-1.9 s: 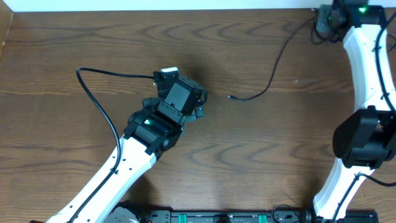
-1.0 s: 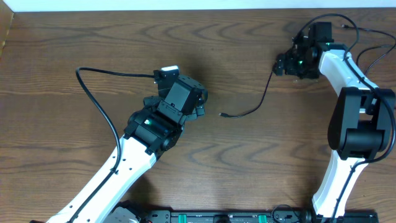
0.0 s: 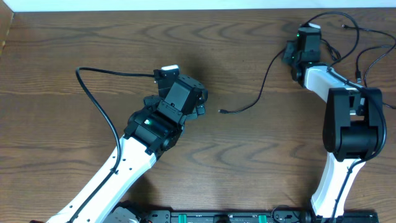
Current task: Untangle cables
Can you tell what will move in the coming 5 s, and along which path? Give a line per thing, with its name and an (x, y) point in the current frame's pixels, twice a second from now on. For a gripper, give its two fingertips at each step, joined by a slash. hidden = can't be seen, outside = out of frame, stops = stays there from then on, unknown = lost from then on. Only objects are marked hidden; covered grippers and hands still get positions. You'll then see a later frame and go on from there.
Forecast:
robot's left gripper: (161, 99)/(194, 94) (164, 93)/(197, 88) (140, 93)/(174, 83) (110, 111)/(146, 98) stops
robot's right gripper: (299, 47)/(300, 48) (301, 28)/(332, 34) outside (395, 54)/outside outside outside outside outside outside (305, 134)/(352, 119) (299, 120)/(334, 116)

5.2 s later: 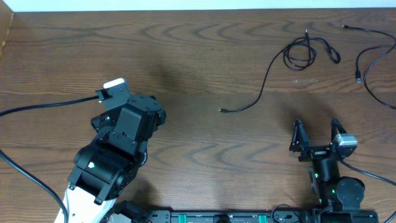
robot's left gripper: (112, 111)/(148, 99) (112, 111)/(148, 99) (112, 111)/(148, 99) (99, 120)/(135, 105) (81, 149)/(111, 128) (104, 136)/(132, 125) (113, 128)/(144, 124) (116, 126)/(148, 125) stops

